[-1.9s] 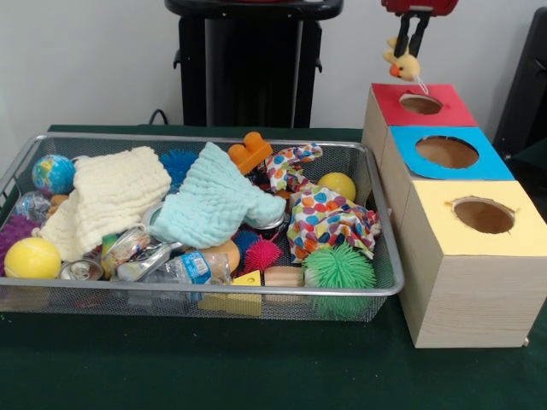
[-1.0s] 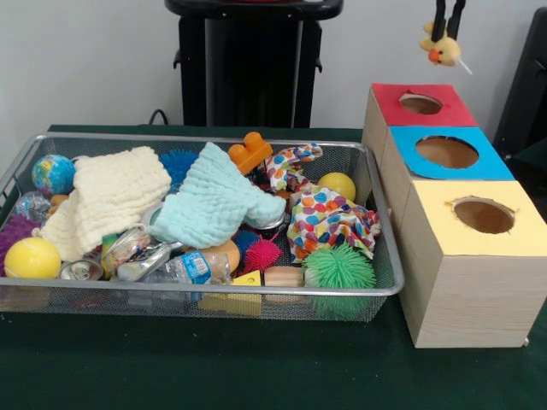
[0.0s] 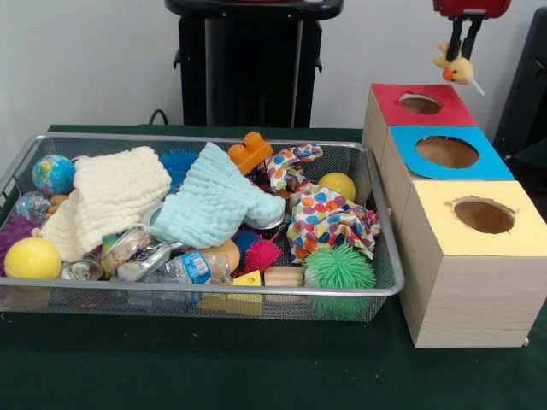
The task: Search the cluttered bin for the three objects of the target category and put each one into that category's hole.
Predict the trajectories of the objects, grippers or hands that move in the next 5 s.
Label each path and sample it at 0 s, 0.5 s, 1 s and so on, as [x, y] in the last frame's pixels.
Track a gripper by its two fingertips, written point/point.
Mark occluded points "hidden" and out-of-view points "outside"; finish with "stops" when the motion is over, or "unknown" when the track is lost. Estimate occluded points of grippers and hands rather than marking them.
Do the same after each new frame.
yellow plush duck: [456, 66] [440, 76] [440, 76] [440, 77] [442, 74] [461, 70] [475, 76] [470, 88] [442, 95] [418, 98] [404, 99]
gripper: [452, 62]/[452, 62] [436, 76]/[435, 76] [434, 78]/[434, 78] [435, 77]/[434, 77] [437, 72]/[437, 72] [455, 63]/[455, 63] [474, 69]/[474, 68] [466, 83]/[465, 83] [442, 88]/[442, 88] [411, 91]/[411, 91] [397, 91]/[397, 91]

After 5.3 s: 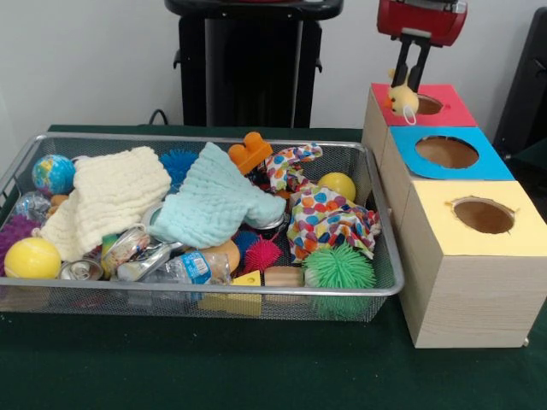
yellow plush duck: [403, 97] [415, 90] [439, 85] [443, 89] [442, 90] [439, 92] [434, 95] [429, 98] [420, 103] [417, 107] hidden
gripper: [398, 90]/[398, 89] [413, 82]/[413, 82] [438, 79]/[438, 79] [440, 88]/[440, 88] [438, 88]/[438, 88] [437, 89]/[437, 89] [428, 91]/[428, 91] [422, 93]/[422, 93] [413, 102]/[413, 102] [404, 120]/[404, 120] [400, 133]/[399, 133]

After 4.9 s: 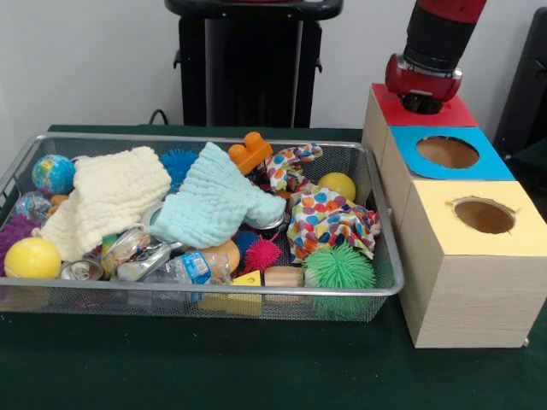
gripper: [400, 134]/[400, 134] [404, 135]/[396, 133] [413, 139]/[395, 136] [414, 140]/[395, 137] [419, 130]/[398, 127] [424, 116]/[402, 113] [431, 108]/[408, 105] [437, 99]/[413, 96] [419, 94]/[419, 94] [421, 93]/[421, 93] [451, 78]/[451, 78]

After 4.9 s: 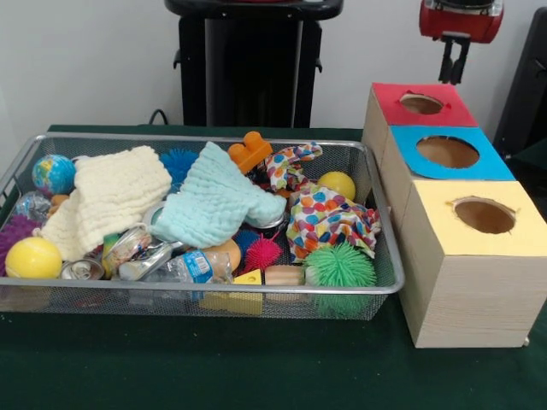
gripper: [444, 81]/[444, 81] [487, 81]/[487, 81] [464, 41]/[464, 41] [461, 3]/[461, 3] outside [464, 15]/[464, 15] [431, 57]/[431, 57] [403, 89]/[403, 89] [374, 94]/[374, 94] [347, 90]/[347, 90] [348, 106]/[348, 106]

